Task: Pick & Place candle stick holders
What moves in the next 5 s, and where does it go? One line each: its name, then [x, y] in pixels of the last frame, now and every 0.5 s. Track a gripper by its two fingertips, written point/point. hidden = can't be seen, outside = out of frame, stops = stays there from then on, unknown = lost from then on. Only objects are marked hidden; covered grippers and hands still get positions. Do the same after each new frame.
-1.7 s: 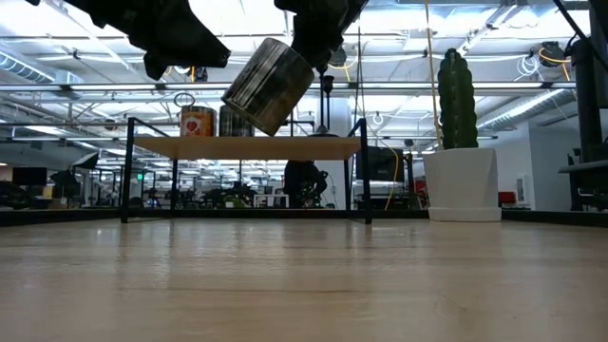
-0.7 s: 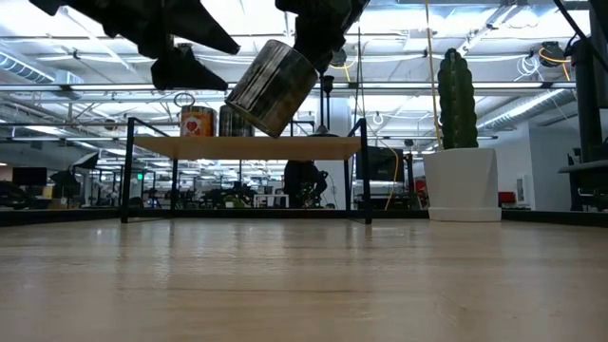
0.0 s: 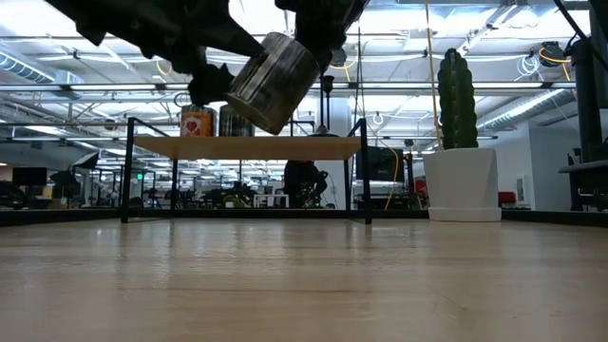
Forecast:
striped silver cylindrical candle holder: [273, 84] [278, 85] [284, 86] [271, 83] [267, 82] [248, 93] [230, 105] [201, 66] [189, 76] [191, 91] [196, 103]
robot's left gripper: [264, 94]/[265, 54] [299, 107]/[298, 62] [300, 106]/[300, 60] [304, 97]/[308, 44] [301, 99]/[304, 54] [300, 102]/[304, 62] [271, 126]/[280, 99] [219, 63]/[242, 48] [192, 73]/[222, 68] [187, 93]/[217, 83] [199, 104]/[230, 98]
robot's right gripper: [286, 75]/[286, 75] [287, 74]/[287, 74] [286, 79]/[286, 79] [276, 69]/[276, 69] [276, 69]/[276, 69] [278, 68]/[278, 74] [307, 55]/[307, 65] [356, 54]/[354, 61] [369, 39]/[369, 40] [374, 44]/[374, 44] [372, 44]/[372, 44]

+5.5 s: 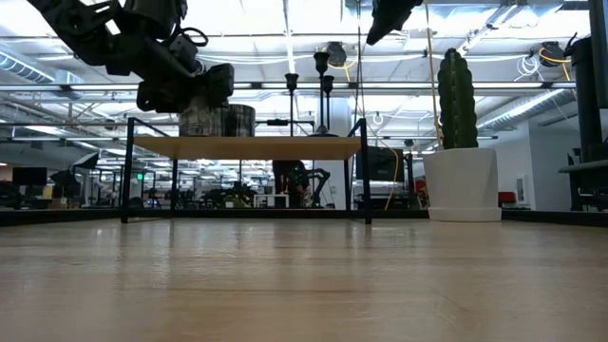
robot's left gripper: [200, 109]/[231, 104] [198, 99]/[232, 95] [194, 72]/[224, 69] [190, 52]/[212, 47] [188, 83]/[204, 80] [193, 109]/[207, 108] [192, 107]/[207, 106] [192, 65]/[203, 55] [175, 15]/[179, 1] [197, 23]/[198, 21] [186, 29]/[186, 28]
robot's right gripper: [372, 44]/[372, 44] [372, 44]/[372, 44] [372, 44]/[372, 44] [372, 44]/[372, 44] [368, 41]/[368, 41] [367, 41]/[367, 41] [368, 42]/[368, 42] [379, 28]/[379, 28] outside [449, 23]/[449, 23] [467, 25]/[467, 25]

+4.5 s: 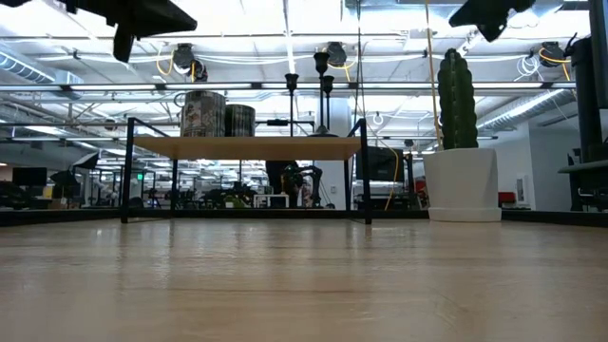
robot's left gripper: [197, 23]/[198, 21] [186, 29]/[186, 28] [171, 41]/[171, 39] [159, 44]/[159, 43] [156, 52]/[156, 52] [158, 51]/[157, 50] [163, 80]/[162, 79] [145, 78]/[144, 76] [150, 103]/[150, 101] [150, 105]/[150, 104] [150, 108]/[150, 107]
robot's right gripper: [449, 23]/[449, 23] [467, 25]/[467, 25] [472, 29]/[472, 29] [477, 11]/[477, 11] [483, 19]/[483, 19] [494, 22]/[494, 22] [492, 33]/[492, 33] [492, 25]/[492, 25] [492, 26]/[492, 26] [483, 58]/[483, 58] [480, 82]/[480, 82]

